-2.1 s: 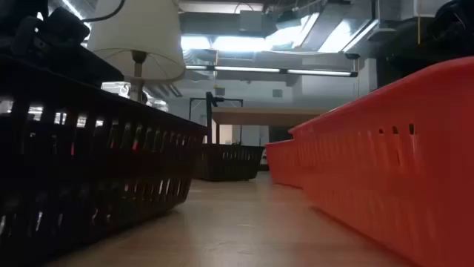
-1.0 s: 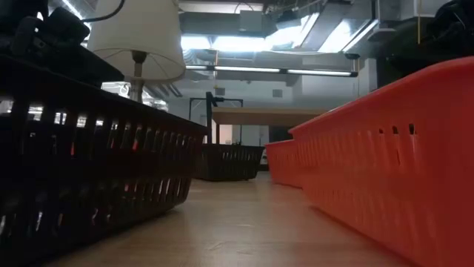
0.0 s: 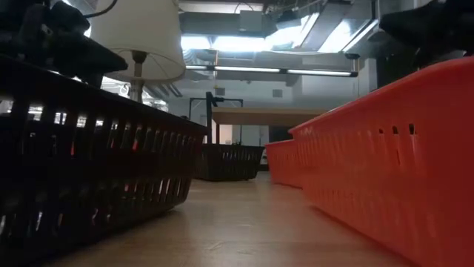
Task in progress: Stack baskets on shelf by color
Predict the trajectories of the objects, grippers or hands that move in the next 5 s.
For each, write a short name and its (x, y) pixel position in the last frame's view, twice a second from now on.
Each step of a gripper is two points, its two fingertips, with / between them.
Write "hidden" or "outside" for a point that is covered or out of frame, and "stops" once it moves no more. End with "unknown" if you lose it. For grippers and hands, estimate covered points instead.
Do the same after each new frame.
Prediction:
robot's left gripper: (126, 63)/(123, 60) (132, 66)/(132, 64) (130, 34)/(128, 29) (132, 45)/(130, 41) (132, 45)/(130, 41) stops
robot's right gripper: (384, 15)/(383, 21) (379, 59)/(382, 62) outside outside outside outside/(466, 59) outside/(471, 60) (461, 68)/(454, 71) (450, 100)/(444, 100) (466, 99)/(455, 102) (436, 77)/(426, 82)

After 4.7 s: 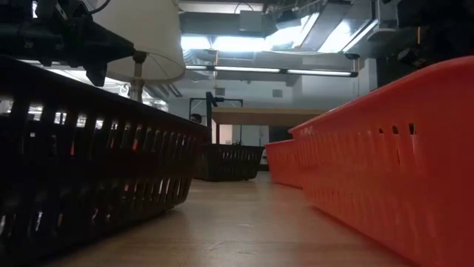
pink slotted basket: hidden hidden hidden hidden hidden (364, 18) (351, 30) (342, 65) (342, 92) (344, 94) (346, 96)
robot's right gripper: (455, 93)/(444, 96) (443, 81)/(435, 87) outside outside outside (421, 35)/(421, 35) (344, 2)/(344, 2) (340, 66)/(340, 66) (347, 98)/(347, 98) (353, 98)/(353, 98) (353, 98)/(352, 98)

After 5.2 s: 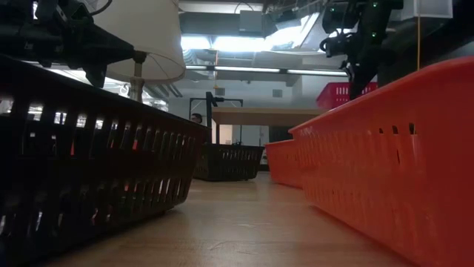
robot's left gripper: (134, 50)/(132, 46) (134, 50)/(132, 46) (134, 51)/(132, 47) (134, 51)/(132, 47) (134, 51)/(132, 47) (134, 51)/(132, 47) (134, 51)/(132, 47) (134, 51)/(132, 47) (134, 51)/(132, 47) (134, 48)/(132, 44) (137, 39)/(136, 35)
robot's right gripper: (353, 98)/(352, 98) (351, 101)/(345, 101) (353, 82)/(345, 81) (388, 10)/(379, 27) (394, 79)/(385, 86) (382, 90)/(376, 89) (381, 90)/(376, 87) (381, 89)/(377, 87) (465, 6)/(450, 39) outside outside/(467, 67)

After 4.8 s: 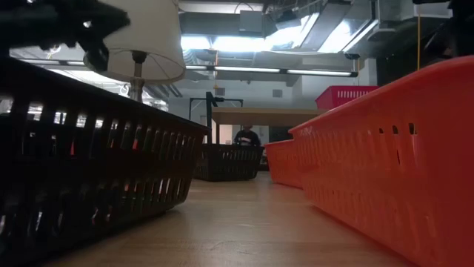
black slotted basket: (224, 162) (224, 162) (224, 162) (258, 164) (294, 165) (295, 165) (292, 132) (287, 77) (281, 21) (274, 51) (287, 89)
robot's left gripper: (128, 16)/(125, 11) (182, 43)/(182, 42) (229, 107)/(229, 107) (306, 132)/(306, 132) (230, 70)/(230, 70) (157, 22)/(157, 22) (126, 70)/(126, 70) (137, 75)/(137, 75) (144, 68)/(144, 68) stops
robot's right gripper: outside/(470, 64) outside/(464, 68) outside/(462, 68) outside/(461, 68) (455, 56)/(430, 77) (378, 129)/(355, 126) (375, 174)/(349, 166) (357, 148)/(357, 148) (324, 14)/(324, 14) (281, 50)/(281, 50) (301, 93)/(301, 93)

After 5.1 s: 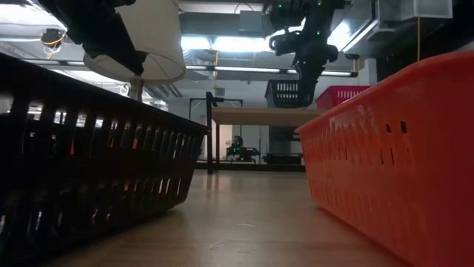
orange slotted basket: hidden hidden hidden hidden hidden hidden (202, 162) (282, 163) (302, 163) stops
black slotted basket: hidden hidden hidden hidden hidden hidden hidden (197, 163) (197, 163) (197, 163) (231, 164)
robot's left gripper: (143, 69)/(143, 69) (143, 69)/(143, 69) (144, 69)/(144, 69) (127, 83)/(127, 83) (13, 127)/(13, 127) outside (79, 154)/(79, 154) (185, 103)/(185, 103) (74, 58)/(74, 58) outside (48, 170)/(48, 170)
robot's right gripper: (302, 95)/(302, 95) (308, 97)/(308, 97) (304, 73)/(302, 74) outside outside (439, 21)/(429, 35) (440, 11)/(428, 27) (438, 6)/(426, 23) outside/(410, 12) stops

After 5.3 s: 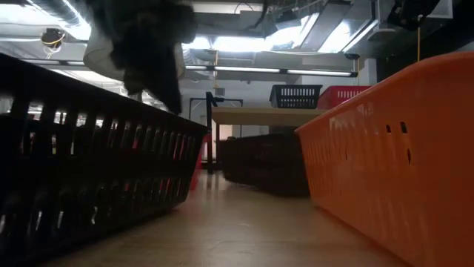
black slotted basket: (283, 165) (286, 165) (286, 165) (286, 165) (286, 165) (286, 165) (278, 125) (268, 76) (287, 29) (297, 18) (295, 42)
robot's left gripper: (179, 112)/(179, 112) (99, 77)/(99, 77) (117, 33)/(117, 33) (127, 38)/(127, 38) (134, 44)/(134, 44) (134, 43)/(134, 43) (136, 42)/(136, 42) (141, 41)/(141, 41) (142, 40)/(142, 40) stops
robot's right gripper: outside/(410, 13) (421, 4)/(409, 23) (397, 97)/(381, 104) (414, 108)/(400, 116) (381, 96)/(359, 102) (375, 145)/(348, 147) (357, 175)/(345, 174) (305, 71)/(305, 71) outside (317, 3)/(317, 3) (312, 34)/(312, 34)

